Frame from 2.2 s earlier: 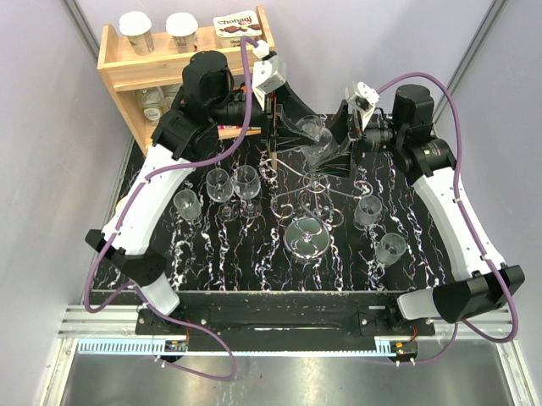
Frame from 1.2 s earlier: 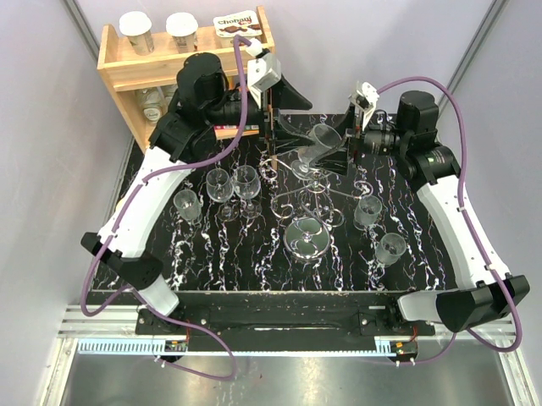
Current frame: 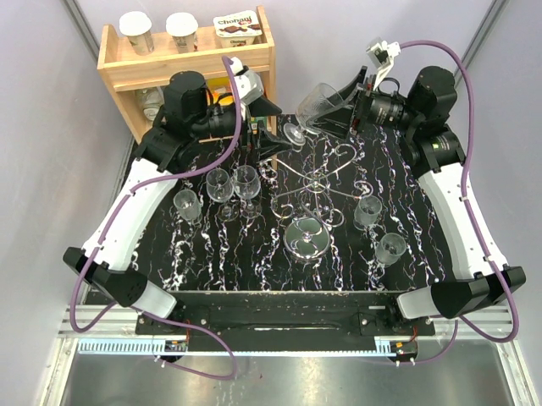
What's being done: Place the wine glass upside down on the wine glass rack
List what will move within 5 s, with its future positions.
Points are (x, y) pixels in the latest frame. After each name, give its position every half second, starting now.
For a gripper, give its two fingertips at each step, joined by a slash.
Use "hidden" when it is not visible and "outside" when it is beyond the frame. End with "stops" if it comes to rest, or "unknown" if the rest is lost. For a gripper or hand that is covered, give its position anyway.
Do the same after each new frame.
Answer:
ribbed wine glass: (317, 108) (316, 106) (316, 110) (313, 126) (314, 141) (315, 145) (312, 141) (309, 141) (307, 144) (310, 144) (319, 140)
robot's left gripper: (282, 112)/(293, 145) (304, 121)/(310, 147) (304, 127)/(309, 147) (299, 137)/(302, 159) (297, 145)/(299, 169) (296, 142)/(298, 166) (292, 134)/(296, 159) (291, 134)/(293, 159) (289, 137)/(292, 162) (290, 136)/(293, 161) (291, 119)/(298, 157)
robot's right gripper: (308, 120)/(314, 106) (307, 118)/(311, 105) (307, 123)/(311, 110) (309, 143)/(314, 127) (310, 159)/(315, 140) (312, 166)/(317, 145) (314, 174)/(323, 150) (317, 164)/(326, 140) (310, 159)/(311, 151) (315, 157)/(315, 156) (322, 152)/(321, 152)

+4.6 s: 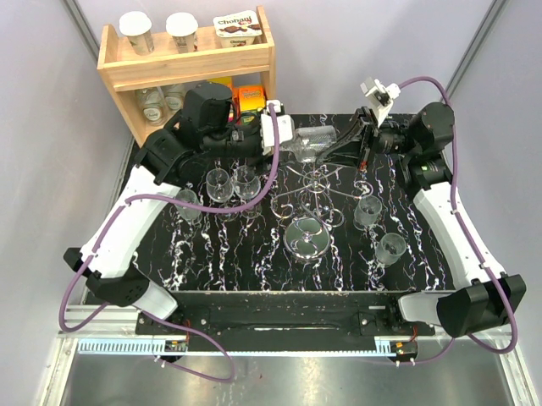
ribbed wine glass: (312, 143) (322, 139) (343, 134) (363, 133) (371, 133) (372, 137) (364, 135) (351, 99) (331, 84) (319, 82) (314, 82)
robot's left gripper: (291, 135)/(294, 160) (290, 114)/(298, 156) (286, 110)/(296, 152) (284, 112)/(295, 153) (280, 118)/(292, 158) (294, 131)/(303, 170) (302, 125)/(315, 163) (327, 111)/(339, 137) (332, 77)/(331, 102) (339, 77)/(334, 100) (338, 75)/(333, 98)
robot's right gripper: (316, 156)/(316, 155) (323, 151)/(323, 151) (343, 144)/(343, 144) (371, 135)/(371, 135) (375, 139)/(375, 139) (375, 143)/(375, 143) (370, 147)/(370, 147) (357, 107)/(357, 107) (339, 95)/(339, 95) (318, 104)/(318, 103) (319, 103)/(318, 103)

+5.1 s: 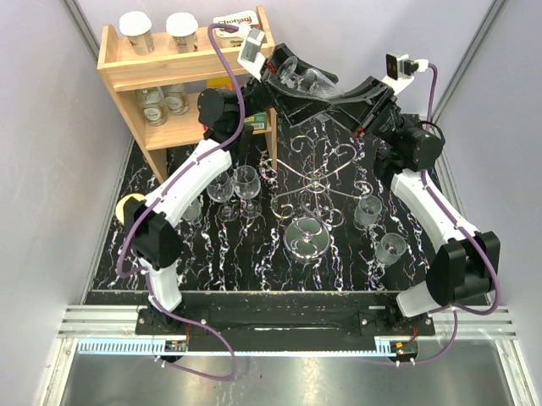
ribbed wine glass: (313, 83) (296, 82) (283, 93) (286, 118) (291, 127) (294, 131) (293, 133) (283, 140) (265, 151) (254, 175) (259, 189)
robot's left gripper: (335, 77)/(331, 99) (312, 68)/(310, 89) (304, 81)/(305, 104) (299, 116)/(303, 138) (305, 121)/(309, 144) (312, 127)/(316, 150) (305, 127)/(311, 147) (311, 135)/(315, 158) (291, 133)/(297, 159) (262, 174)/(269, 201) (264, 199)/(270, 224)
robot's right gripper: (319, 106)/(316, 102) (318, 123)/(313, 115) (319, 129)/(317, 121) (313, 118)/(316, 99) (300, 128)/(305, 110) (293, 128)/(297, 111) (292, 115)/(292, 115) (294, 137)/(299, 121) (307, 129)/(317, 110) (314, 123)/(327, 104) (315, 129)/(328, 111)

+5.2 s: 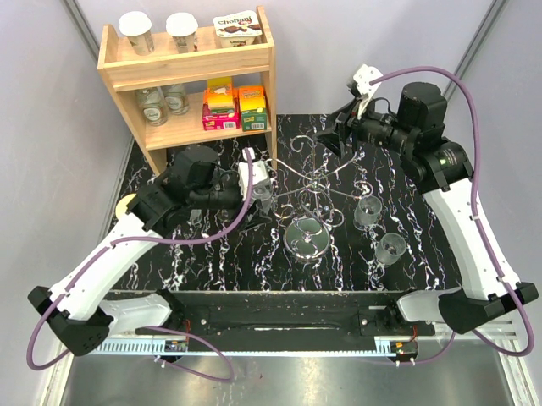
ribbed wine glass: (262, 196) (272, 206) (282, 216) (270, 217) (258, 207) (247, 172) (241, 146) (244, 138) (263, 138) (281, 138) (284, 145)
robot's left gripper: (265, 194)/(272, 220) (273, 211)/(276, 238) (283, 210)/(287, 237) (278, 206)/(284, 233) (258, 204)/(265, 230) (230, 165)/(245, 187) (242, 132)/(253, 154) (253, 129)/(262, 151) (276, 133)/(281, 155) (291, 133)/(294, 156) (296, 141)/(296, 165)
robot's right gripper: (314, 136)/(327, 118) (326, 137)/(340, 121) (327, 140)/(341, 124) (326, 145)/(338, 129) (325, 148)/(336, 131) (324, 149)/(335, 131) (322, 151)/(332, 134) stops

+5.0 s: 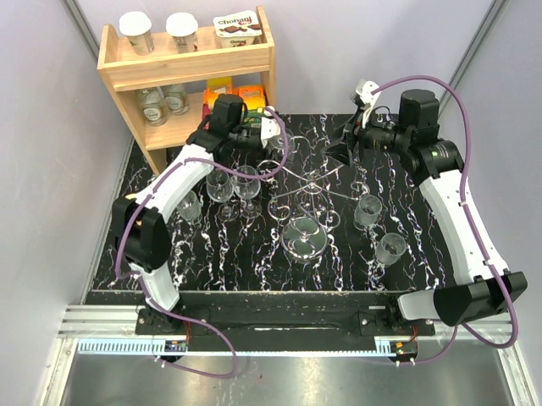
ribbed wine glass: (284, 145) (285, 146) (286, 148) (288, 150) (290, 151) (289, 149) (284, 146) (269, 135) (260, 126) (259, 133) (260, 147)
chrome wine glass rack: (309, 200) (310, 201) (310, 201) (318, 201) (331, 201) (334, 203) (330, 207) stops
robot's left gripper: (295, 140)/(295, 164) (298, 142)/(297, 165) (298, 142)/(297, 165) (299, 141)/(299, 164) (304, 146)/(304, 169) (299, 145)/(300, 167) (295, 144)/(297, 165) (279, 138)/(282, 161) (269, 115)/(273, 140) (267, 129)/(270, 154) (270, 146)/(272, 170)
robot's right gripper: (322, 151)/(332, 135) (314, 146)/(322, 131) (305, 147)/(312, 135) (305, 149)/(305, 149) (305, 147)/(305, 147) (308, 155)/(308, 155) (306, 159)/(308, 156) (302, 159)/(312, 143) (281, 140)/(287, 122) (265, 149)/(270, 129) (259, 158)/(261, 134)

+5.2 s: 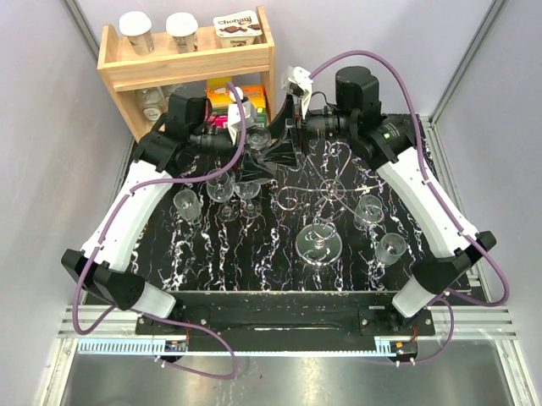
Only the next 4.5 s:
ribbed wine glass: (260, 153) (265, 156) (270, 156) (273, 155) (284, 156) (297, 160) (302, 162) stops
robot's left gripper: (276, 151)/(277, 175) (281, 152)/(281, 174) (287, 149)/(288, 169) (290, 148)/(290, 168) (302, 149)/(300, 169) (316, 157)/(315, 176) (316, 160)/(316, 176) (321, 162)/(321, 179) stops
robot's right gripper: (257, 159)/(259, 138) (256, 154)/(259, 137) (255, 149)/(259, 136) (257, 147)/(261, 135) (271, 147)/(276, 135) (294, 153)/(298, 143) (301, 154)/(301, 154) (300, 156)/(305, 144) (300, 154)/(304, 146) (302, 147)/(302, 147)

